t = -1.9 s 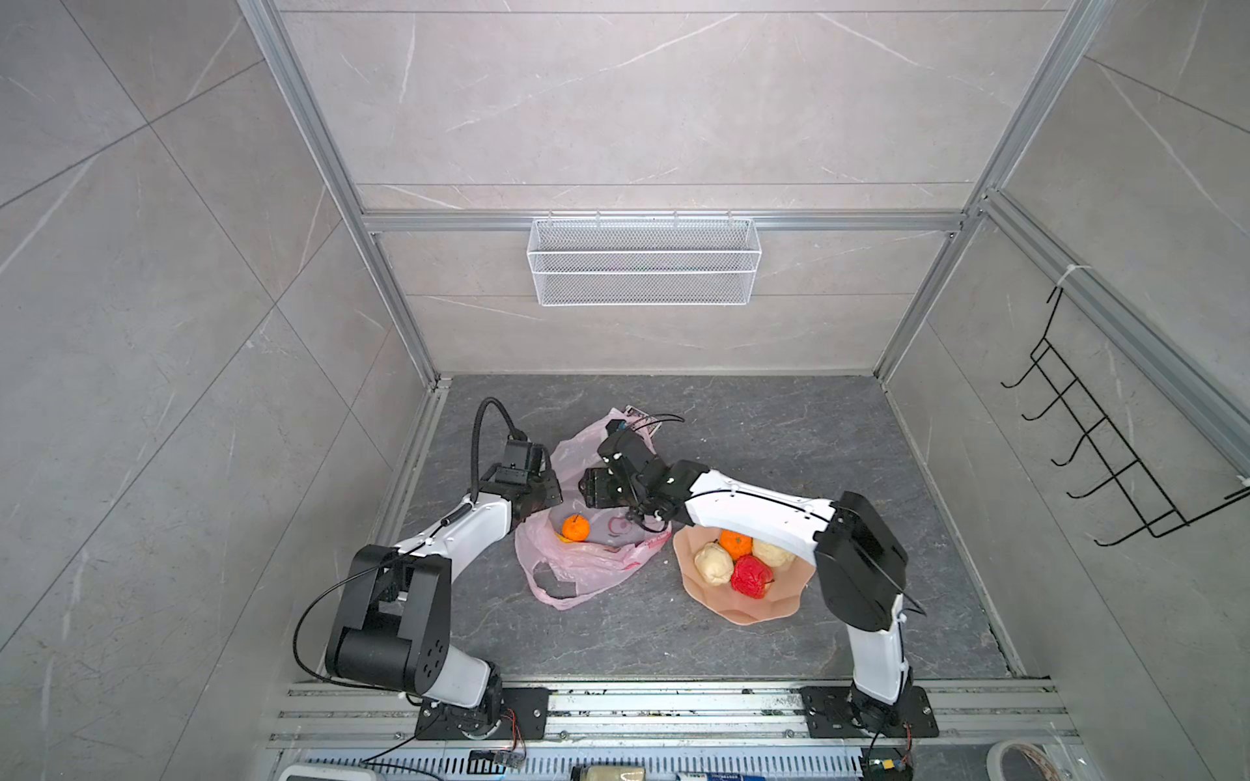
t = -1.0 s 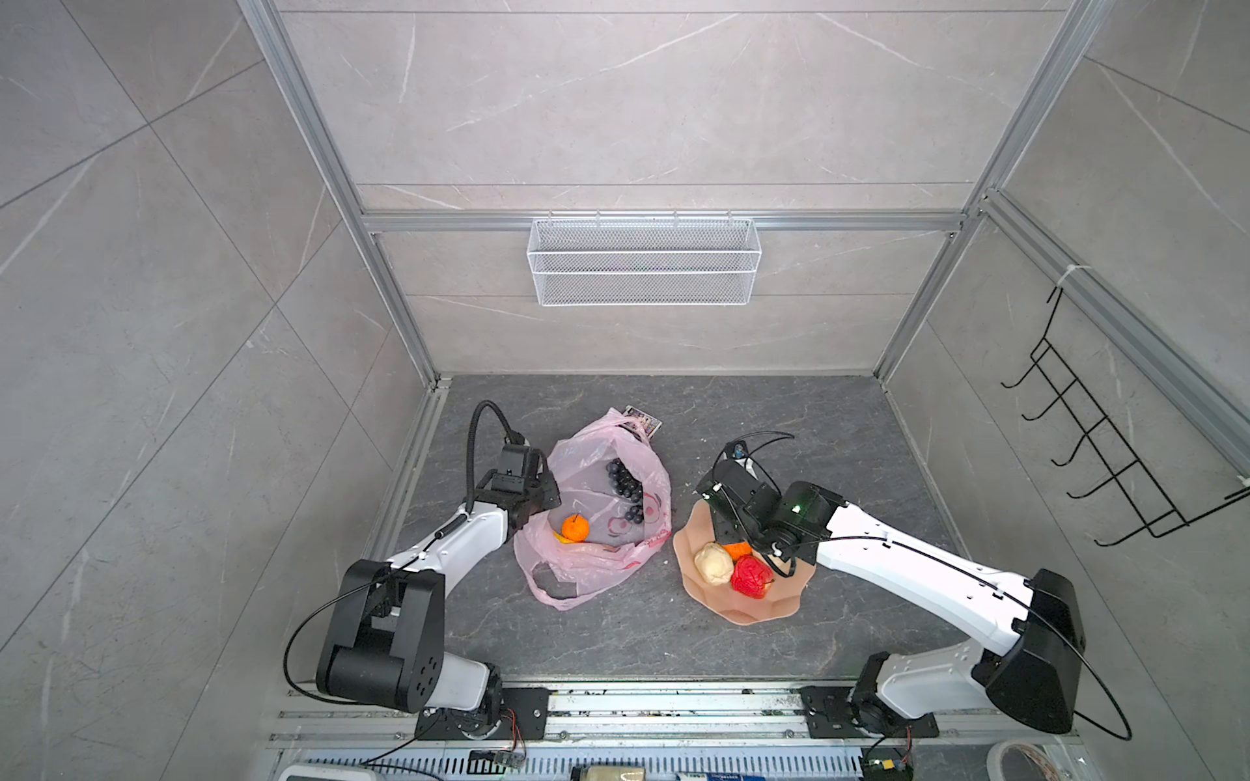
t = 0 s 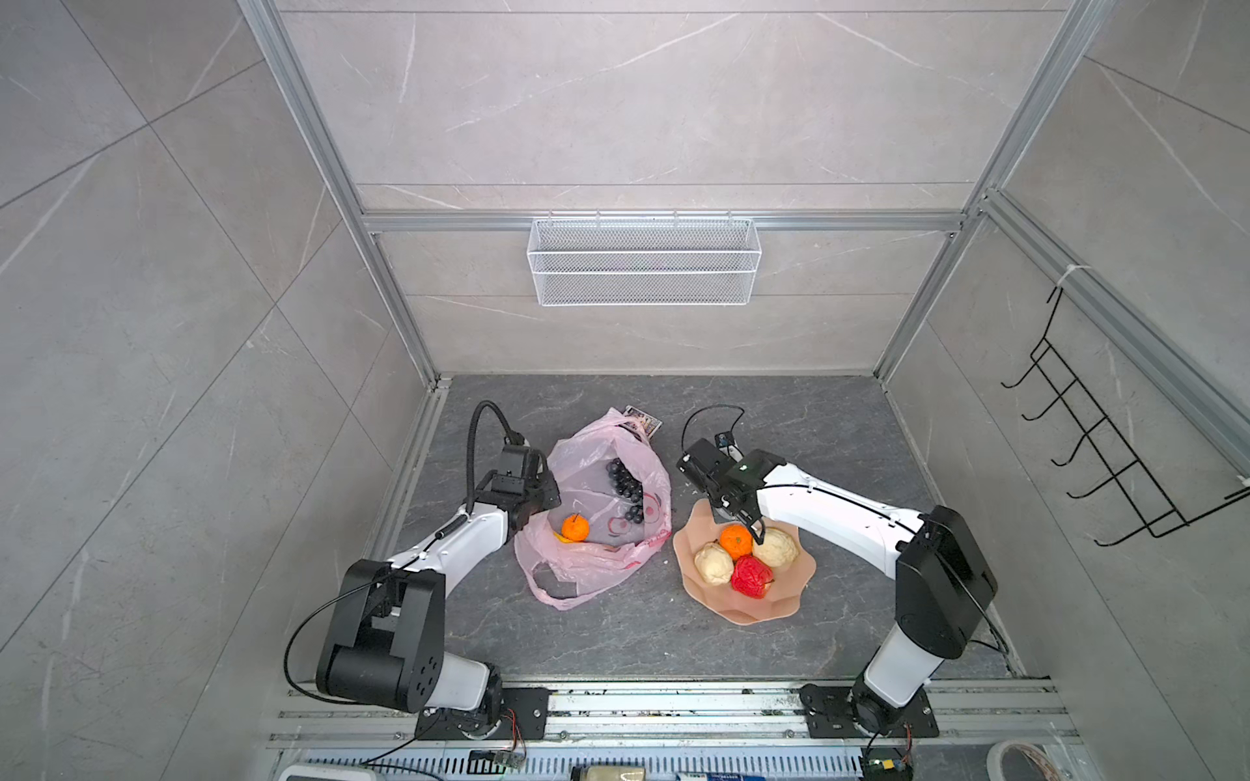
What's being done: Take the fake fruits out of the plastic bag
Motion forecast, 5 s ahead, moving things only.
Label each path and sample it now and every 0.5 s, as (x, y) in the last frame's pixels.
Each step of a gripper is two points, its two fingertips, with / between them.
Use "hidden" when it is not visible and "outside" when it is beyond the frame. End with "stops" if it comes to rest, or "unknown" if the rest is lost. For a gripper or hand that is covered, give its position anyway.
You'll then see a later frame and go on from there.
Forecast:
right gripper: (725, 521)/(748, 508) (726, 525)/(750, 511) (728, 527)/(751, 513) (728, 528)/(752, 514) (722, 531)/(753, 514) (711, 525)/(752, 510) (719, 517)/(758, 503) (721, 515)/(760, 502) (672, 523)/(680, 494) (616, 527)/(615, 496) (585, 529)/(583, 499)

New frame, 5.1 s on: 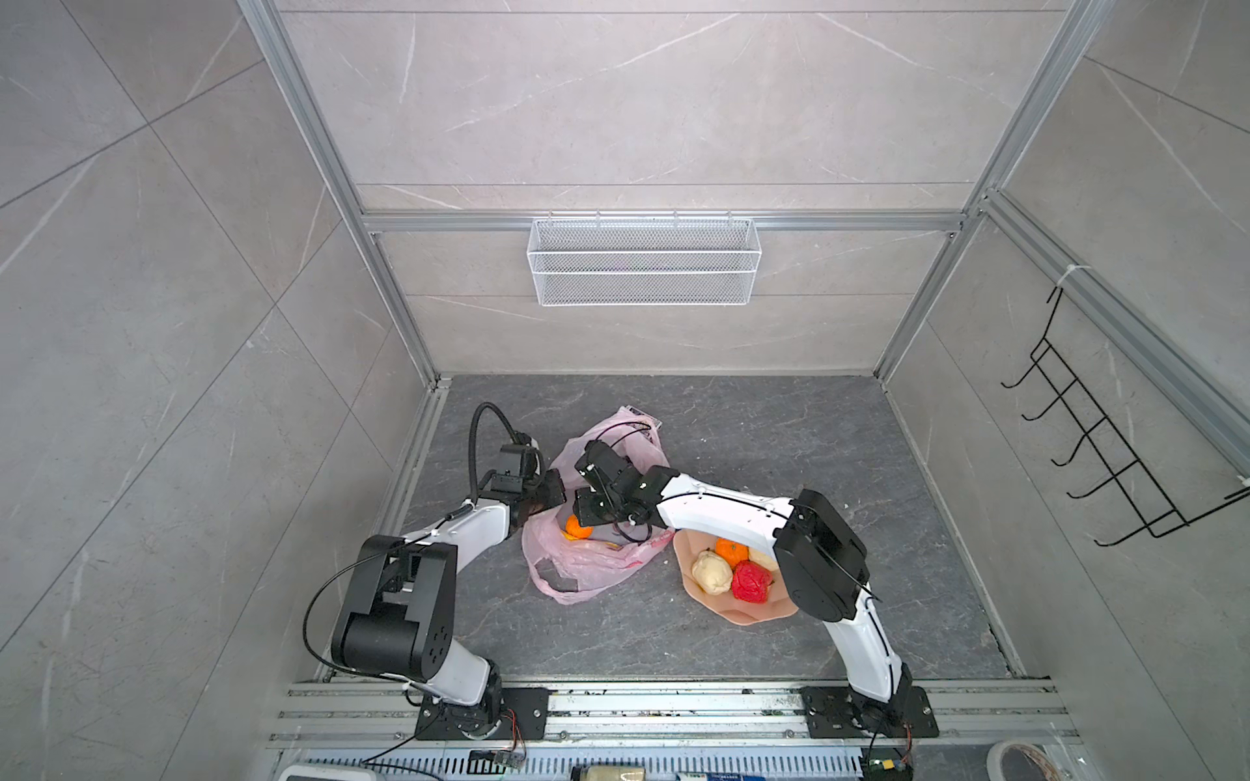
fake orange: (578, 525) (578, 525) (578, 525) (601, 508) (658, 508) hidden (745, 540) (740, 545) stops
right gripper: (582, 529)/(580, 500) (574, 533)/(576, 506) (574, 533)/(578, 510) (604, 518)/(603, 492) (669, 520)/(672, 494) (736, 526)/(755, 511) (733, 545)/(757, 534) (726, 547)/(752, 537) stops

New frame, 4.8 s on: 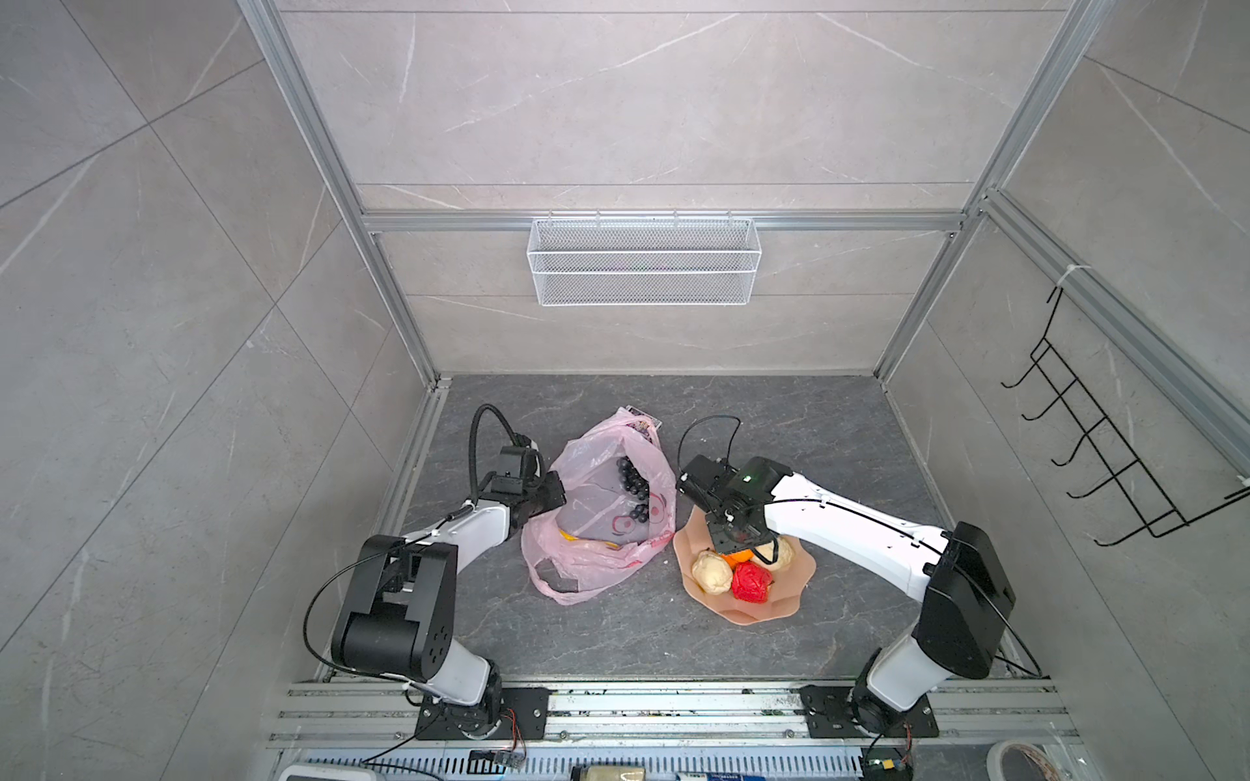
left gripper: (560, 492)/(564, 496) (560, 492)/(564, 496) (560, 492)/(564, 496) (570, 490)/(574, 494) (578, 453)/(582, 457) (562, 499)/(566, 503) (548, 528)/(552, 532) stops
right gripper: (725, 549)/(750, 541) (721, 549)/(752, 541) (711, 547)/(746, 537) (699, 543)/(728, 529) (641, 547)/(637, 514) (614, 539)/(610, 509) (588, 535)/(583, 506) (571, 533)/(563, 505) (569, 531)/(559, 507) (574, 530)/(566, 511) (583, 525)/(575, 510)

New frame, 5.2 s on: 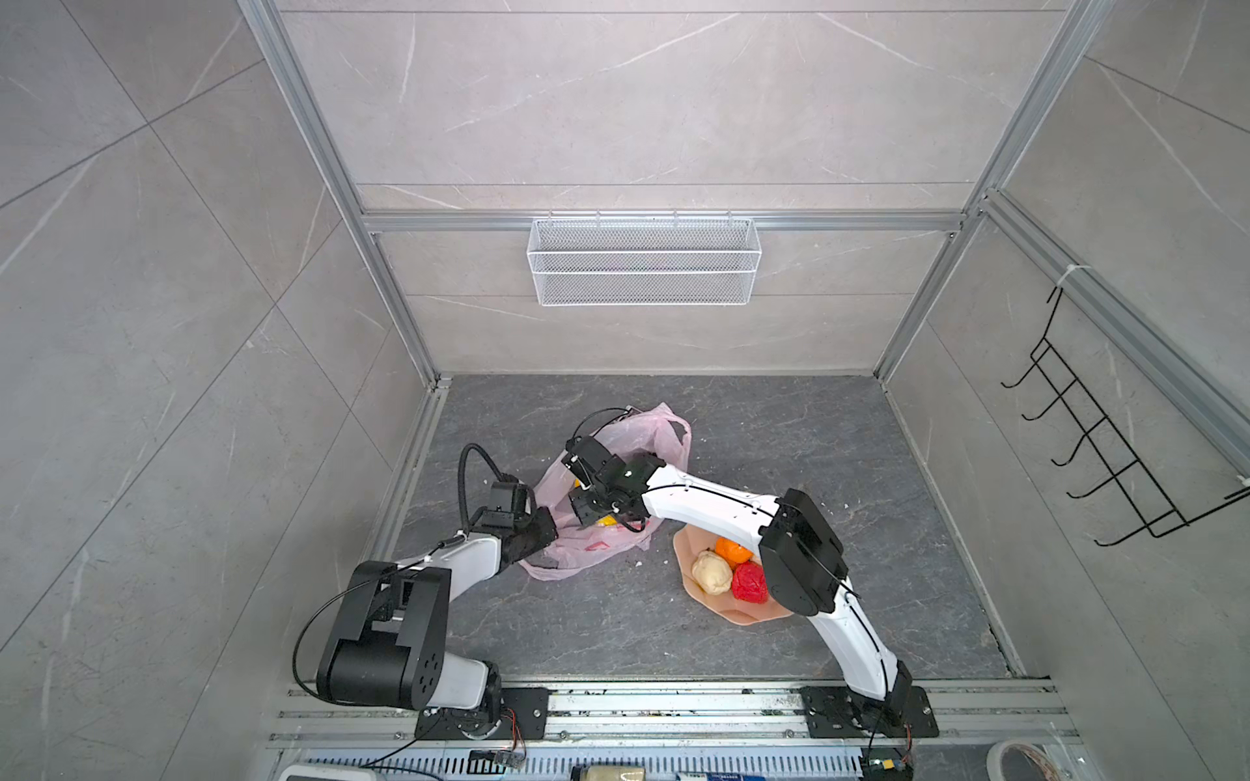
yellow fake banana: (592, 506) (611, 496) (611, 478) (655, 498) (677, 519) (686, 541) (693, 553) (698, 548) stops
right gripper: (588, 517)/(580, 502) (603, 506)/(596, 490) (605, 484)/(598, 469) (649, 504)/(644, 487) (670, 521)/(672, 507) (677, 537)/(688, 528) (685, 545)/(700, 541) (690, 541)/(706, 541) (691, 539)/(708, 541) (685, 538)/(708, 537) (678, 537)/(707, 533)

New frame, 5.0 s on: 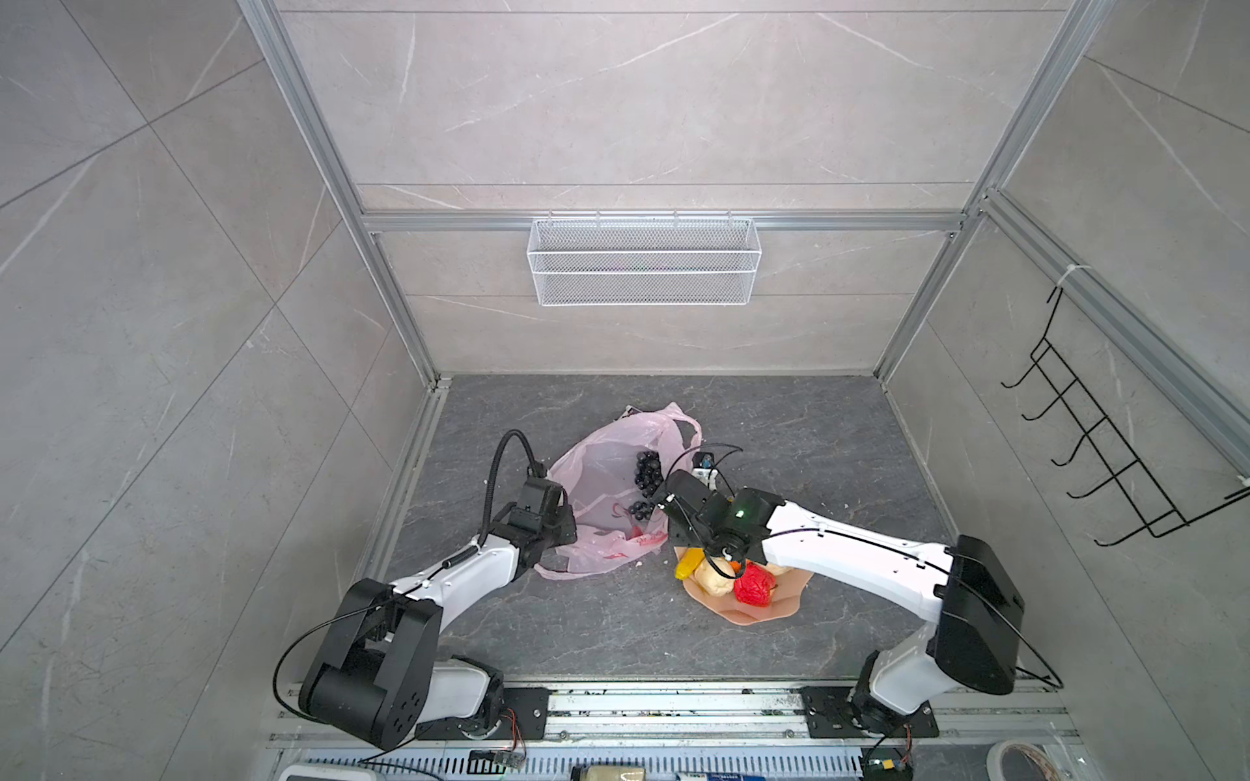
left gripper: (568, 523)/(572, 527) (533, 523)/(537, 527) (570, 525)/(574, 529) stops
right gripper: (678, 537)/(707, 533) (650, 523)/(658, 498) (613, 519)/(627, 502) (612, 494)/(639, 488) (615, 477)/(644, 475) (620, 481)/(649, 476) (629, 484)/(659, 478) (623, 487)/(652, 481) (614, 489)/(643, 483) stops

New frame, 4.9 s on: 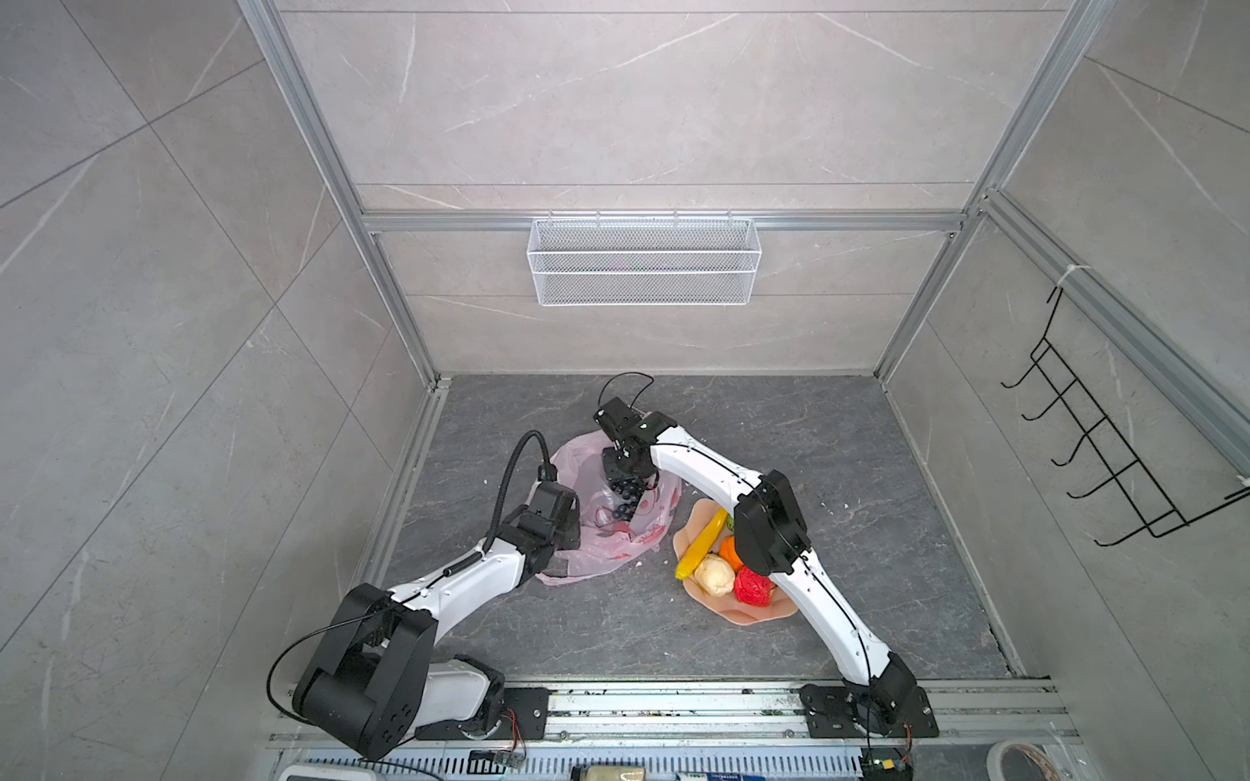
dark fake grape bunch: (627, 492) (628, 492) (627, 491) (624, 484) (634, 472) (692, 484) (749, 528) (768, 564) (776, 581) stops
right gripper: (613, 482)/(635, 478) (614, 481)/(632, 477) (614, 478)/(628, 474) (611, 466)/(625, 462) (621, 449)/(635, 445) (681, 462)/(692, 457) (740, 507)/(750, 499) (761, 546)/(771, 538) (769, 564)/(780, 556) stops

